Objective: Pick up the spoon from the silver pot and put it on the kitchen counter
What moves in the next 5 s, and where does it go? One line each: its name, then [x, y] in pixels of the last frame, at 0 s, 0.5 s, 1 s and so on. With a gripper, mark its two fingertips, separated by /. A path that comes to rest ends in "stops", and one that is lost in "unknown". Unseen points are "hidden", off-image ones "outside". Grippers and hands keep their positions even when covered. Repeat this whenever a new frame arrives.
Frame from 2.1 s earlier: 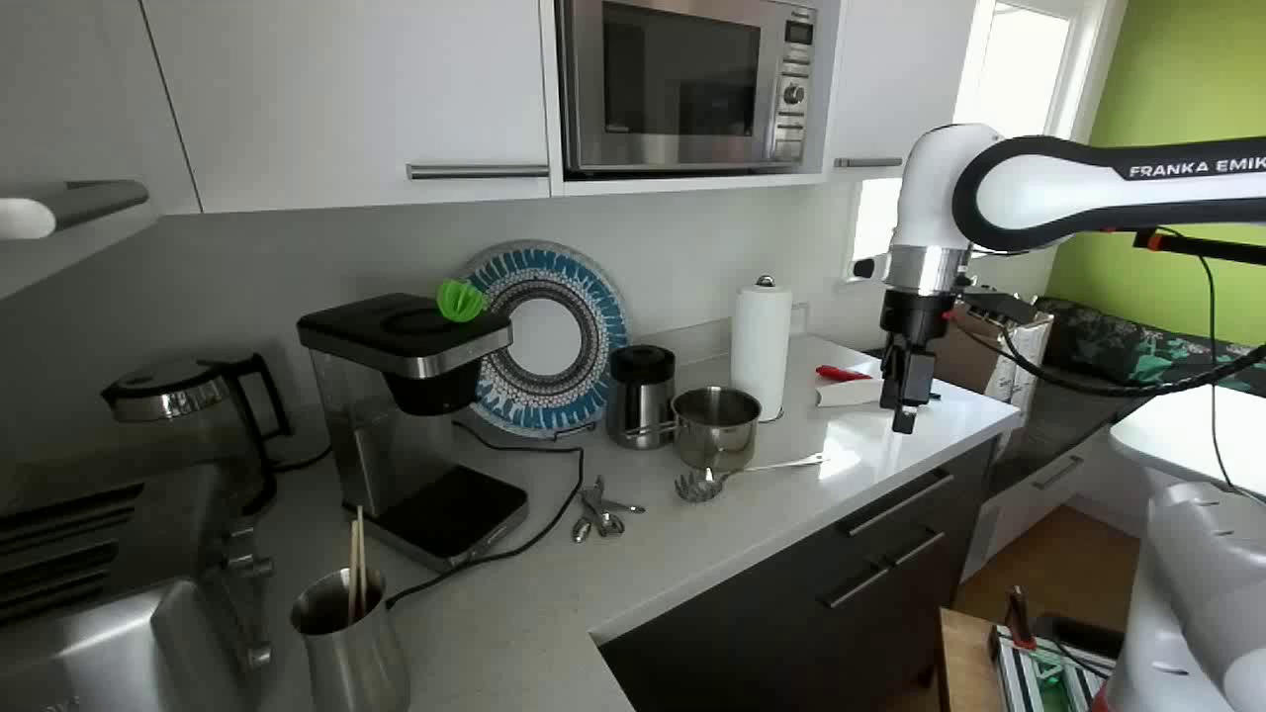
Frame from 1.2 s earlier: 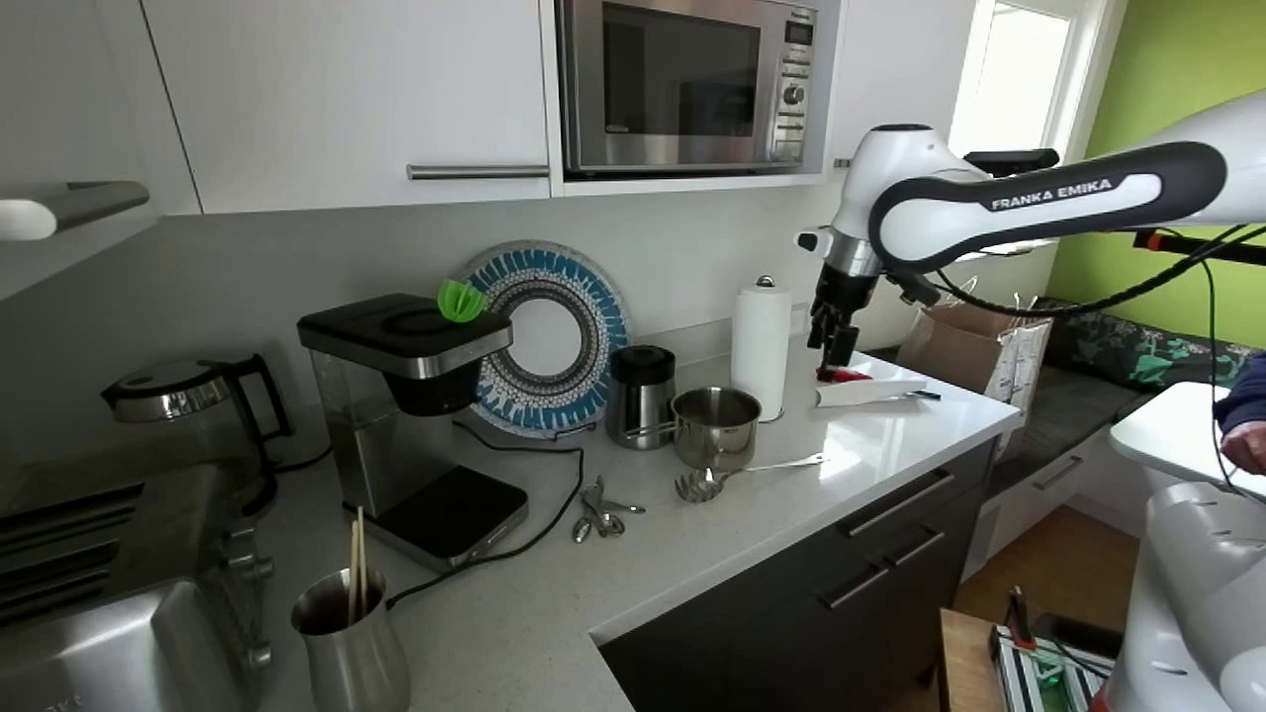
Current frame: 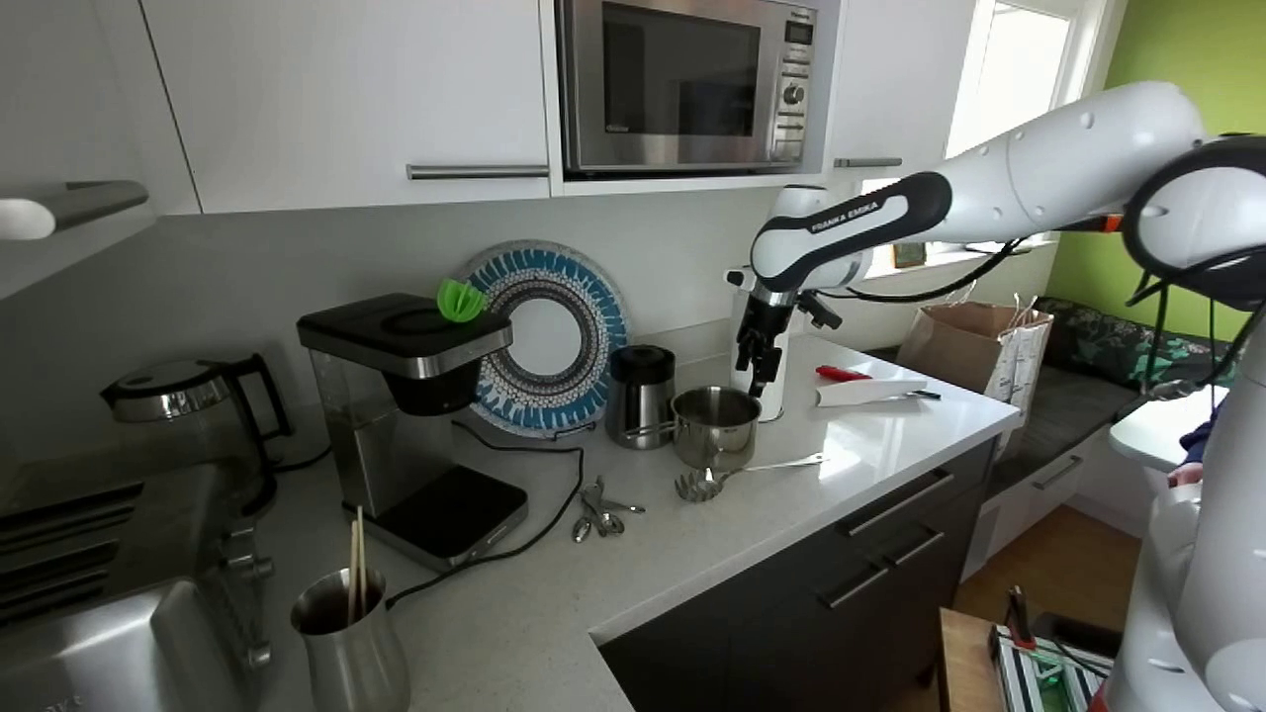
gripper: [742, 371]/[755, 395] [728, 377]/[739, 400] [711, 397]/[722, 421] [707, 423]/[713, 441] [718, 428]/[723, 439] [713, 428]/[719, 441] [700, 434]/[705, 450] [714, 426]/[725, 444] [723, 437]/[733, 450] [718, 436]/[729, 456] [720, 445]/[726, 458]

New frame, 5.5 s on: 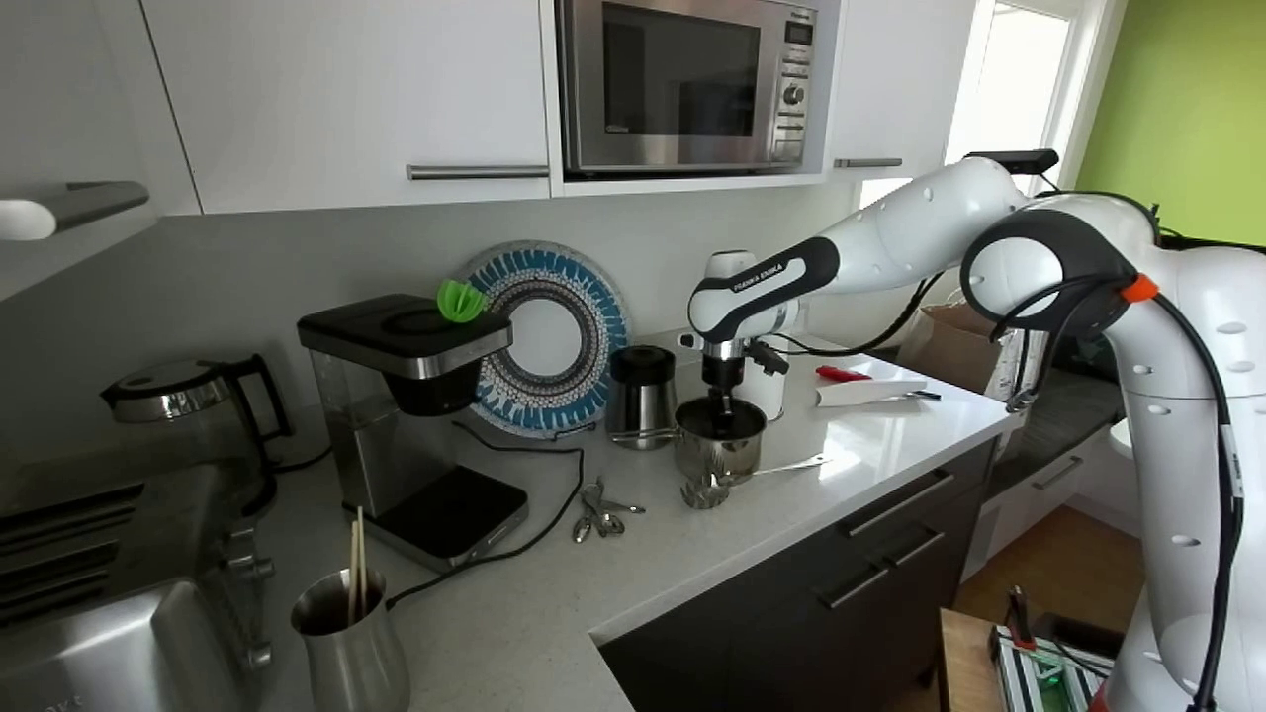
gripper: [720, 443]/[721, 445] [719, 404]/[719, 404] [714, 417]/[720, 429] [715, 412]/[724, 429] [720, 415]/[731, 429] [707, 407]/[720, 418] [705, 407]/[713, 418] [713, 417]/[716, 429] [721, 416]/[722, 429] [710, 431]/[712, 445] [721, 440]/[723, 453]

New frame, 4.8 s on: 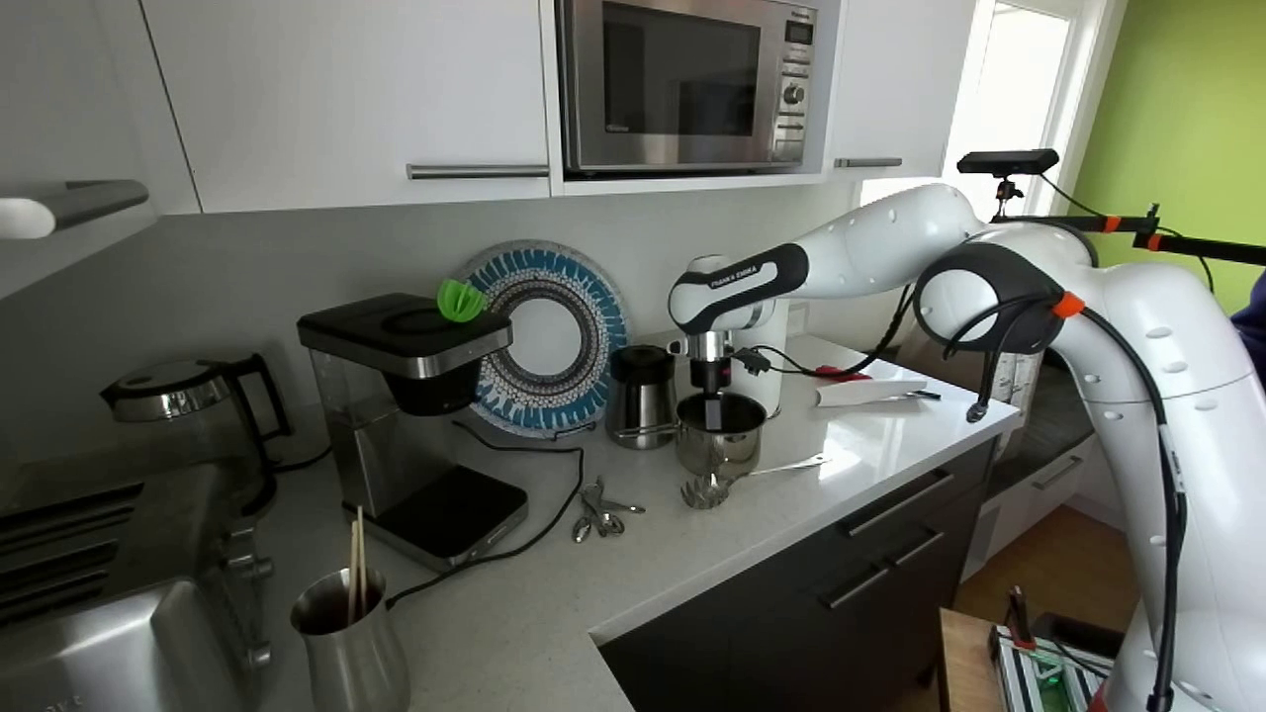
small metal spoon: hidden hidden hidden hidden hidden hidden hidden [738, 405] [732, 392] [695, 405] [634, 458]
gripper: [714, 438]/[717, 451] [722, 440]/[723, 451] [711, 441]/[714, 456] [718, 423]/[717, 443] [711, 441]/[713, 456] [713, 444]/[714, 449] [714, 436]/[714, 436] [720, 433]/[720, 433] [729, 405]/[729, 405] [680, 407]/[680, 407] [617, 490]/[617, 490]

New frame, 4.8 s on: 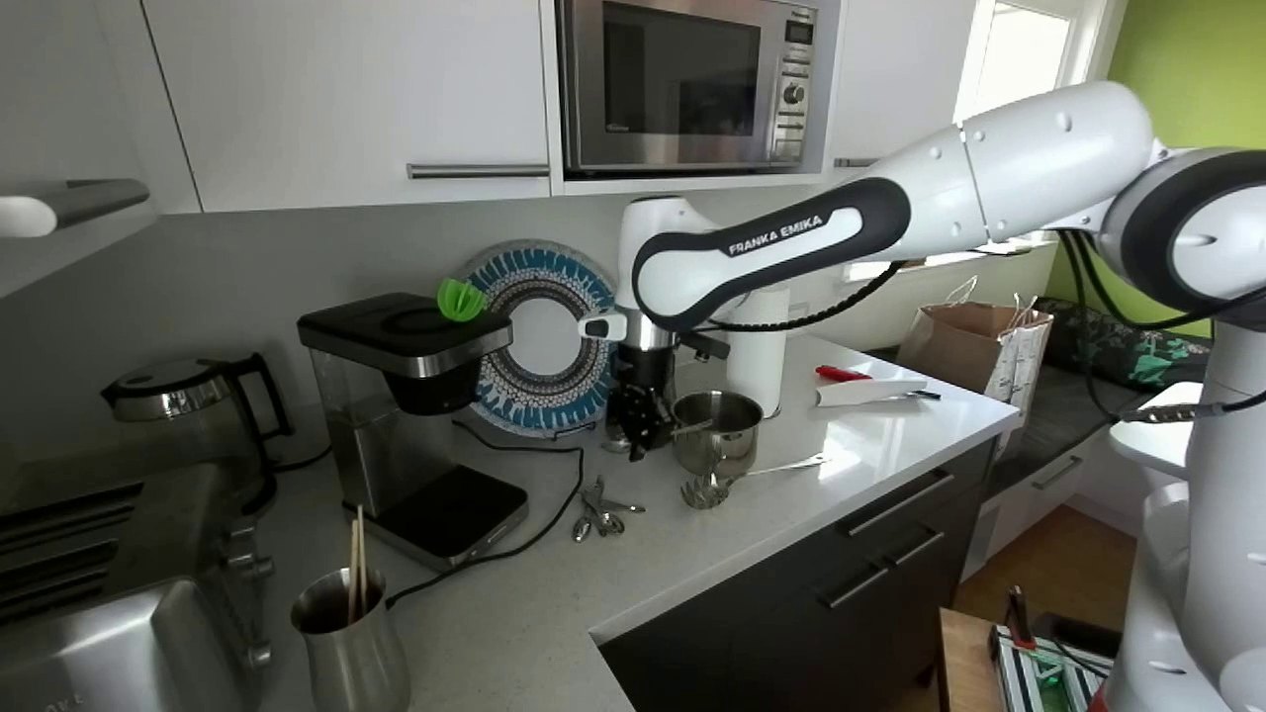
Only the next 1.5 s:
small metal spoon: [655, 439] [603, 487] [610, 524] [622, 559]
gripper: [640, 459]/[640, 459] [593, 511]/[593, 511] [576, 512]/[597, 528] [621, 464]/[656, 488]

